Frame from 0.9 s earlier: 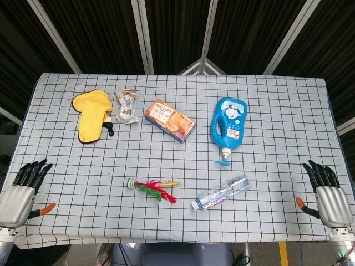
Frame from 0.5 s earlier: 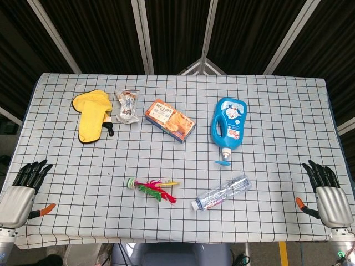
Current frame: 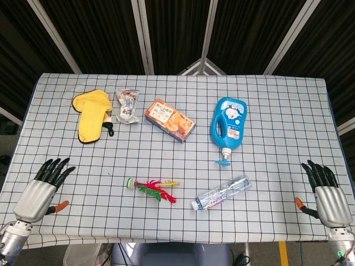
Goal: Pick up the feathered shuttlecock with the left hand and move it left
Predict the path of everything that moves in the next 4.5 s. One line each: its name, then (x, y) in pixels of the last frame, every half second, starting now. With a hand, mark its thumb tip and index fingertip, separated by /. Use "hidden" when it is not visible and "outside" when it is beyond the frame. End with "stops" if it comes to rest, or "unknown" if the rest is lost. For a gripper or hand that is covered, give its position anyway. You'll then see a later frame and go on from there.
colorful feathered shuttlecock: (151, 188) (151, 188) (151, 188) (151, 188) (151, 188) (151, 191) (142, 177) (125, 178) (121, 175) (121, 174)
left robot hand: (68, 202)/(75, 167) (116, 198)/(125, 183) (142, 202)/(151, 188) (153, 200)/(160, 190) (155, 196)/(158, 192) (150, 190)/(152, 187) (129, 178)/(131, 176) (119, 175)/(120, 173) (114, 176)/(115, 172) (112, 175)/(113, 172)

